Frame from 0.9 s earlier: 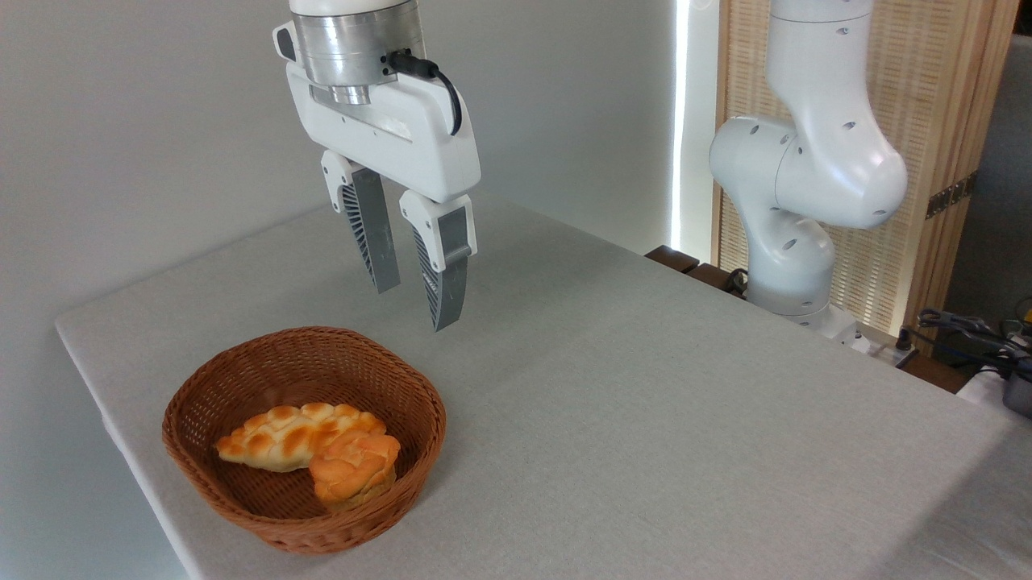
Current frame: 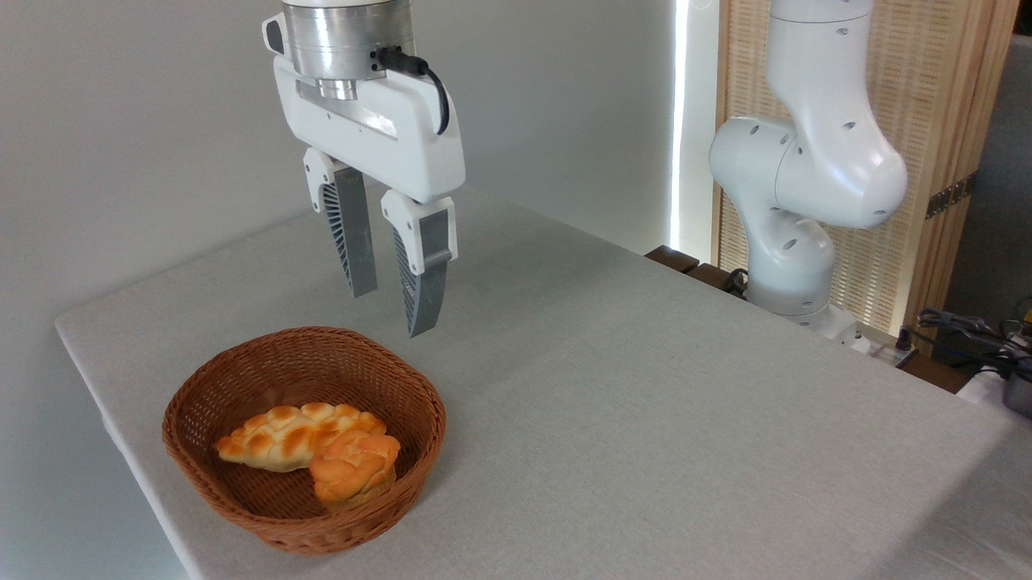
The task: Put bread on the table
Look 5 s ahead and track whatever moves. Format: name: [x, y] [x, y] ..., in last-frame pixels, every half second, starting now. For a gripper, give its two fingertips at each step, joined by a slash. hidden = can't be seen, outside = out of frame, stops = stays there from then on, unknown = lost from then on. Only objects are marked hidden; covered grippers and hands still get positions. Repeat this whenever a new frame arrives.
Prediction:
round orange bread roll: [355, 469] [355, 469] [355, 469] [354, 470] [353, 472] [365, 460] [422, 392] [479, 324] [509, 358] [533, 386] [532, 387]
robot gripper: [421, 332]/[364, 293] [372, 406]/[325, 360] [360, 458]/[323, 411] [364, 484]/[334, 437] [363, 496]/[336, 451] [371, 474]/[350, 442] [427, 402]/[405, 375] [484, 330]/[461, 308] [503, 362]/[479, 335] [517, 387]/[490, 353] [456, 317]/[410, 278]

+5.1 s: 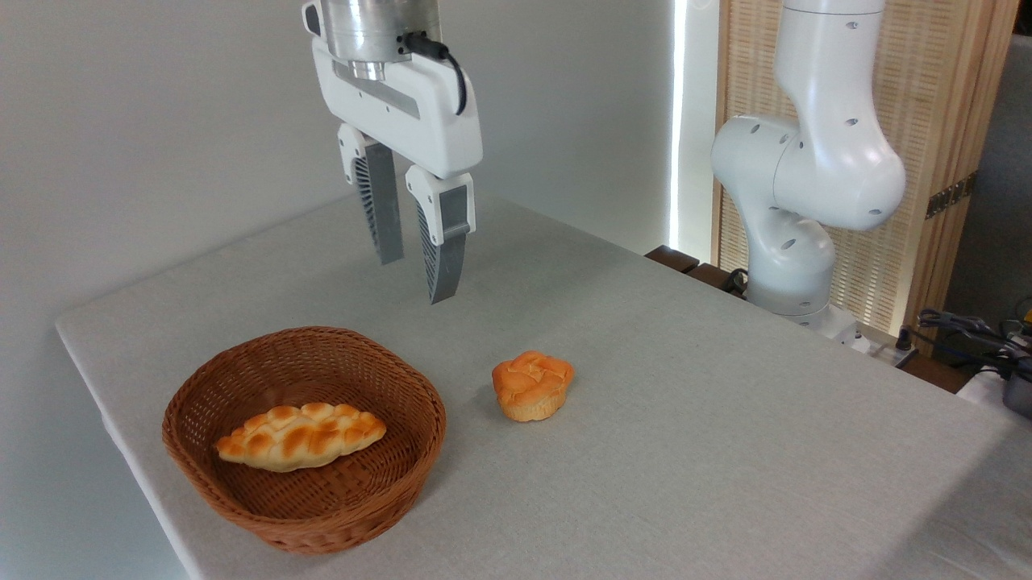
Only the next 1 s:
robot gripper: [442, 300]/[390, 261] [424, 288]/[369, 246] [437, 304]/[382, 267]

